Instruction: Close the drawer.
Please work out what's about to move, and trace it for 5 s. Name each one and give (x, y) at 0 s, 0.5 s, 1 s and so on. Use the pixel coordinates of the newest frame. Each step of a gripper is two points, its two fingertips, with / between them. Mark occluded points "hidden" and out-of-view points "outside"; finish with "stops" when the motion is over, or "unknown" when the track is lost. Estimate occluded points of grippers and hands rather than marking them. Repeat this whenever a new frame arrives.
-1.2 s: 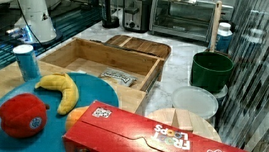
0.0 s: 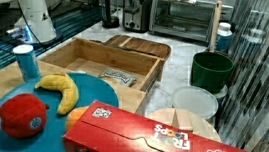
wooden drawer with black handle: (102, 67) (102, 67) (102, 67) (102, 67) (102, 67) (101, 68) (95, 74) (83, 86) (75, 94) (72, 97) (69, 100)
black robot gripper: outside outside outside (135, 29)/(137, 28) (129, 43)/(130, 42) (126, 49)/(128, 48) (121, 56)/(123, 55) (112, 65)/(113, 63) (105, 71)/(106, 69) (102, 73)/(104, 72) (99, 76)/(101, 75)

